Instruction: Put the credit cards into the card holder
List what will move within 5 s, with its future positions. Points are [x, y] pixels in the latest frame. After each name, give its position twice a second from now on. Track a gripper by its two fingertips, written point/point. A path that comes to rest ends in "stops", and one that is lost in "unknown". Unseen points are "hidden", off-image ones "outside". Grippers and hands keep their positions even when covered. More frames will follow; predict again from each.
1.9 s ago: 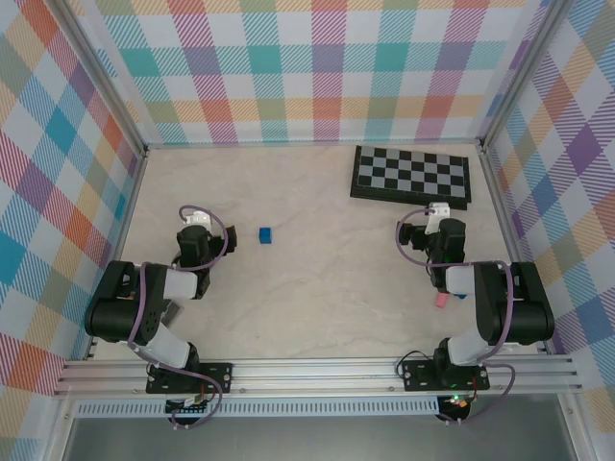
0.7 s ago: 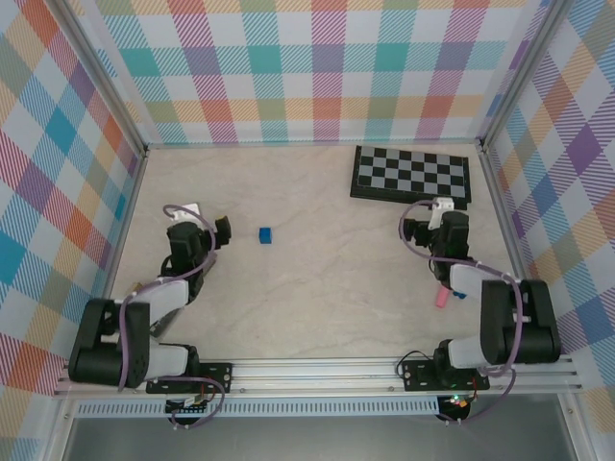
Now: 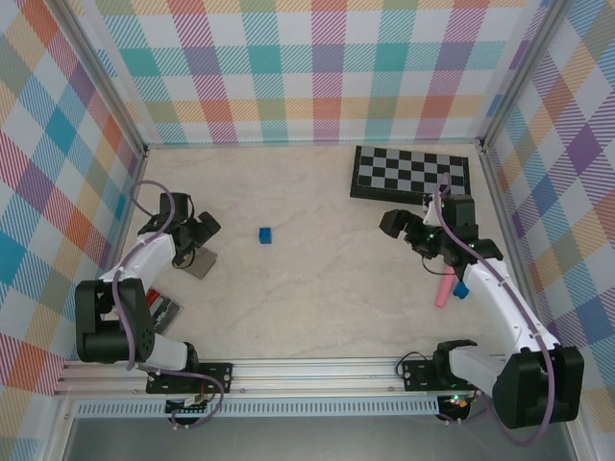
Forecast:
grey card holder wallet: [197, 260] [206, 261] [247, 303] [295, 299] [314, 297] stops
robot's left gripper: [185, 250]/[210, 228] [203, 259]/[224, 239] [244, 297]/[263, 283] [303, 295]/[324, 289] [291, 290]/[315, 283] [281, 301]/[297, 291] [296, 294]/[306, 288] [303, 289]/[305, 288] stops
robot's right gripper: [382, 223]/[405, 237] [371, 240]/[396, 256] [370, 255]/[392, 268] [375, 271]/[391, 280] [361, 288]/[372, 293] [325, 284]/[328, 285] [324, 289]/[327, 290] [326, 293]/[330, 294] [312, 285]/[324, 286] [316, 294]/[328, 293] [343, 294]/[348, 293]

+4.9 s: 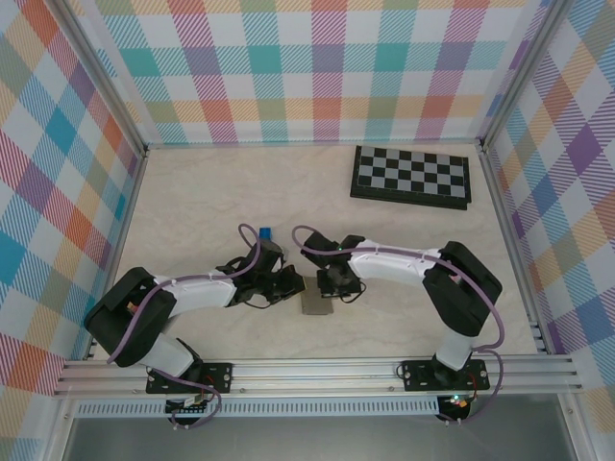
clear box of cards: [147, 308] [147, 308] [147, 308] [147, 308] [148, 308] [151, 307] [159, 301] [166, 294] [179, 287] [216, 278] [253, 268]
black credit card: hidden hidden hidden [160, 314] [160, 314] [161, 313] [166, 307] [172, 301] [184, 295] [220, 286] [256, 277]
robot's left gripper: [303, 287]/[303, 287] [303, 288]/[304, 288] [284, 283]/[303, 277] [190, 259]/[224, 242] [109, 310]/[127, 274] [123, 324]/[128, 286] [125, 328]/[129, 291] [128, 320]/[132, 284] [157, 297]/[164, 263] [201, 273]/[216, 246] [239, 266]/[258, 242]
robot's right gripper: [333, 292]/[337, 292] [351, 297]/[358, 297] [349, 280]/[364, 280] [333, 265]/[359, 266] [321, 263]/[349, 264] [320, 265]/[348, 264] [320, 266]/[348, 265] [319, 268]/[347, 268] [318, 271]/[346, 270] [313, 271]/[341, 272] [298, 272]/[322, 275]

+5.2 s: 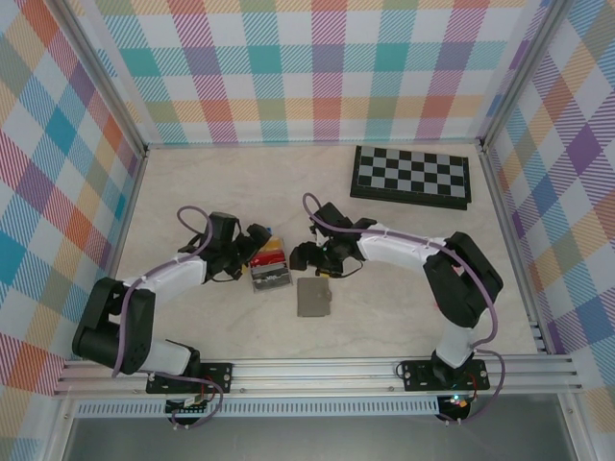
grey card holder wallet: [313, 297] [318, 299] [322, 301] [322, 301] [322, 301] [321, 302] [323, 305] stops
clear box of cards: [268, 264] [296, 256] [322, 247] [331, 246] [332, 245] [332, 245] [332, 245] [332, 245] [336, 245] [342, 244] [345, 244]
black credit card: [270, 274] [293, 264] [315, 254] [324, 252] [325, 251] [325, 251] [325, 251] [325, 251] [328, 249] [332, 247] [334, 246]
robot's left gripper: [249, 263]/[268, 239] [278, 250]/[299, 228] [311, 230]/[332, 210] [315, 223]/[341, 209] [293, 267]/[314, 258] [301, 290]/[317, 284] [308, 308]/[320, 305] [288, 295]/[306, 287] [304, 261]/[314, 255] [314, 255]/[323, 250] [292, 256]/[305, 249]
robot's right gripper: [294, 268]/[316, 273] [306, 250]/[320, 260] [331, 241]/[342, 253] [349, 239]/[365, 253] [334, 290]/[348, 297] [333, 292]/[344, 297] [329, 287]/[340, 292] [342, 242]/[366, 247] [342, 221]/[363, 232] [341, 225]/[360, 237] [350, 215]/[369, 219]

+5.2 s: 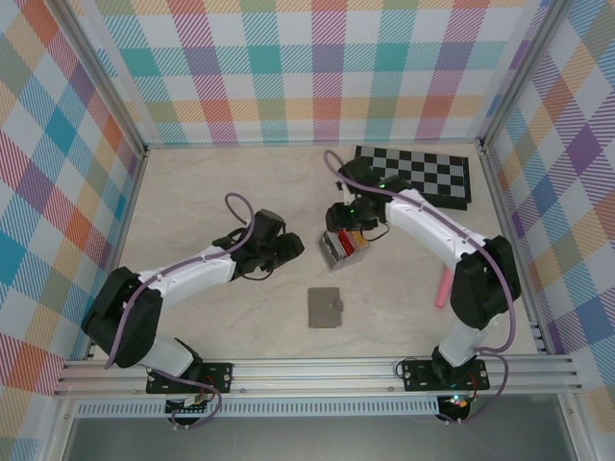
black credit card: [334, 246] [334, 246] [334, 246] [334, 246] [334, 245] [334, 237] [331, 228] [327, 224] [323, 219] [323, 216] [327, 220]
robot's left gripper: [282, 256]/[298, 247] [261, 260]/[281, 247] [255, 262]/[275, 247] [255, 262]/[275, 247] [256, 263]/[276, 248] [259, 267]/[279, 252] [281, 244]/[297, 227] [311, 225]/[317, 211] [316, 217]/[317, 215] stops
robot's right gripper: [334, 225]/[351, 223] [323, 242]/[339, 236] [328, 244]/[339, 238] [333, 238]/[337, 235] [332, 239]/[332, 239] [331, 234]/[331, 234] [336, 222]/[336, 222] [334, 220]/[334, 220] [332, 214]/[332, 214] [330, 215]/[335, 219] [329, 215]/[329, 215]

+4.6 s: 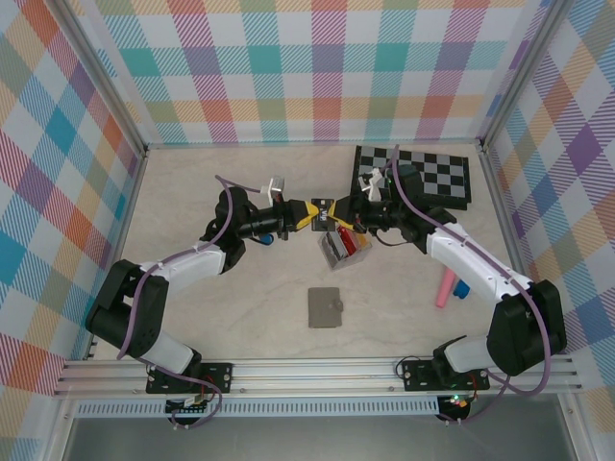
black credit card: [323, 215] [329, 222] [339, 250] [350, 279] [357, 302] [361, 305] stops
robot's left gripper: [317, 211]/[317, 211] [310, 228]/[316, 214] [272, 269]/[291, 254] [273, 283]/[297, 273] [297, 287]/[325, 285] [306, 294]/[337, 296] [302, 297]/[333, 299] [314, 293]/[348, 296] [310, 295]/[344, 300] [315, 296]/[349, 301] [307, 294]/[341, 301]
robot's right gripper: [328, 214]/[332, 217] [334, 222]/[334, 222] [333, 285]/[333, 285] [355, 294]/[355, 294] [360, 297]/[361, 297] [361, 297]/[362, 297] [368, 304]/[369, 304] stops

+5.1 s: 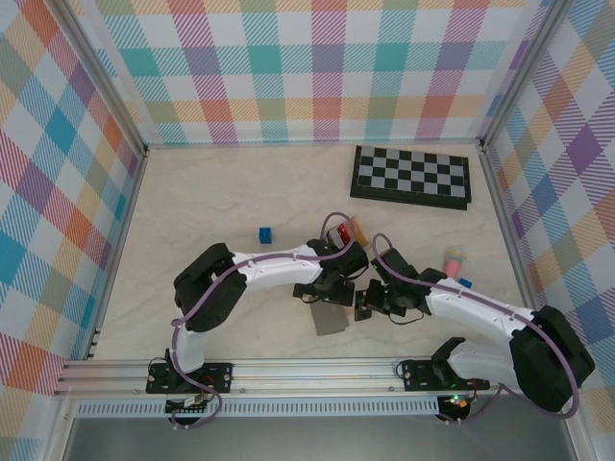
grey card holder wallet: [329, 314] [329, 314] [330, 314] [330, 314] [328, 315] [326, 316] [323, 316] [328, 303] [336, 299] stops
black credit card: [362, 305] [362, 305] [362, 304] [362, 304] [362, 304] [362, 302] [362, 302] [369, 298] [363, 278] [357, 284] [360, 288]
robot's left gripper: [307, 293]/[340, 299] [300, 293]/[334, 298] [306, 301]/[340, 300] [308, 303]/[343, 299] [308, 303]/[339, 300] [304, 299]/[324, 297] [290, 304]/[299, 303] [300, 291]/[300, 291] [312, 284]/[312, 284] stops
robot's right gripper: [370, 303]/[370, 303] [369, 302]/[370, 302] [369, 301]/[370, 302] [369, 301]/[370, 302] [370, 301]/[370, 301] [371, 300]/[371, 300] [370, 299]/[371, 300] [372, 294]/[372, 294] [367, 275]/[367, 275] [361, 282]/[361, 282] [363, 286]/[363, 286]

